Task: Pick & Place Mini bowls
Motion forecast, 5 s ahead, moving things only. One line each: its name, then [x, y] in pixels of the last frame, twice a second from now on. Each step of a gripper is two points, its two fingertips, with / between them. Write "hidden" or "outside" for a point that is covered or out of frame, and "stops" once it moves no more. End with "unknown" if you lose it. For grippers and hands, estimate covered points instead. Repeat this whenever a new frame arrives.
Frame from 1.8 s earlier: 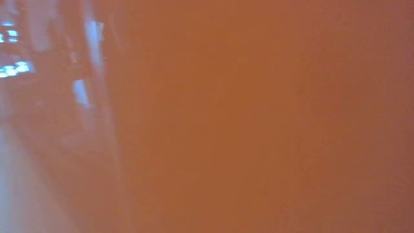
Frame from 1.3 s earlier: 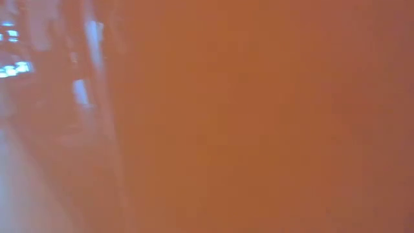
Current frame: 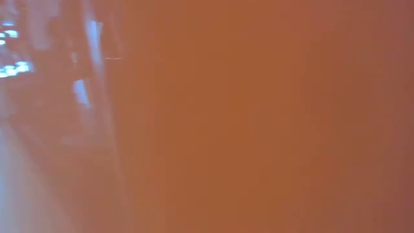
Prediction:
orange mini bowl: [213, 114] [213, 114] [217, 113] [200, 66] [183, 19] [160, 3] [141, 16] [134, 43] [137, 64] [139, 78] [137, 81]
left gripper: outside outside outside outside outside outside [117, 12]/[120, 11] [114, 41]/[117, 40] [119, 62]/[122, 61] [122, 73]/[129, 73] [125, 73]/[134, 72]

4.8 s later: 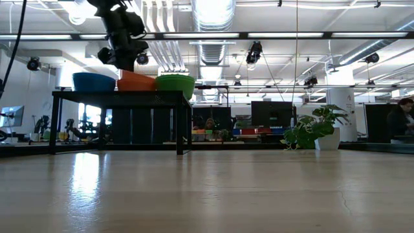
left gripper: [121, 73]/[133, 73] [131, 74]/[137, 71] [129, 76]/[134, 74] [127, 79]/[132, 77] [129, 59]/[133, 57] [140, 12]/[143, 8] outside outside outside outside outside

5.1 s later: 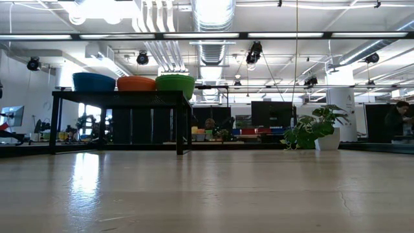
green mini bowl: hidden hidden hidden hidden hidden [343, 6] [282, 14] [268, 20] [254, 30] [250, 33] [248, 34]
left gripper: outside outside outside outside outside outside outside [233, 5]/[238, 1] [234, 13]/[241, 7] [230, 20]/[237, 15] [228, 28]/[234, 24]
right gripper: outside outside outside outside outside outside [290, 9]/[295, 12] [278, 16]/[281, 18] [264, 23]/[267, 26] [259, 25]/[263, 28] [257, 24]/[262, 26]

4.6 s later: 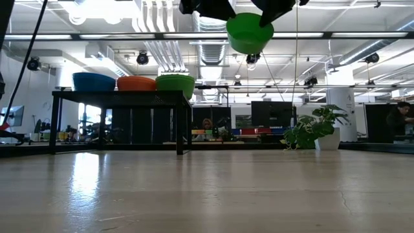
green mini bowl: [250, 33] [248, 34] [246, 35] [240, 40] [225, 47] [202, 54] [188, 63] [174, 72] [174, 75] [175, 78] [175, 79]
left gripper: [229, 21]/[236, 16] [228, 29]/[233, 26] [226, 37]/[230, 35] [222, 44]/[225, 42] [208, 50]/[211, 48] [187, 56]/[190, 53] [173, 63]/[176, 61] [158, 71]/[162, 69] [159, 70]/[164, 68] [164, 66]/[169, 62] [168, 68]/[171, 66]
right gripper: [259, 25]/[263, 28] [257, 24]/[261, 26] [256, 22]/[260, 24] [251, 15]/[261, 17] [251, 11]/[261, 12] outside outside outside outside outside outside

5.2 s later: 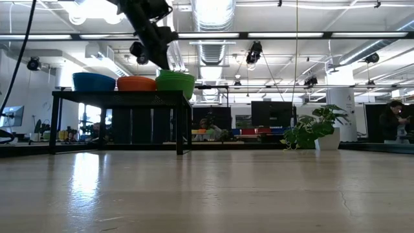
left gripper: [168, 72]/[170, 71] [164, 56]/[167, 54] outside outside outside outside outside outside outside outside [105, 50]/[107, 45]

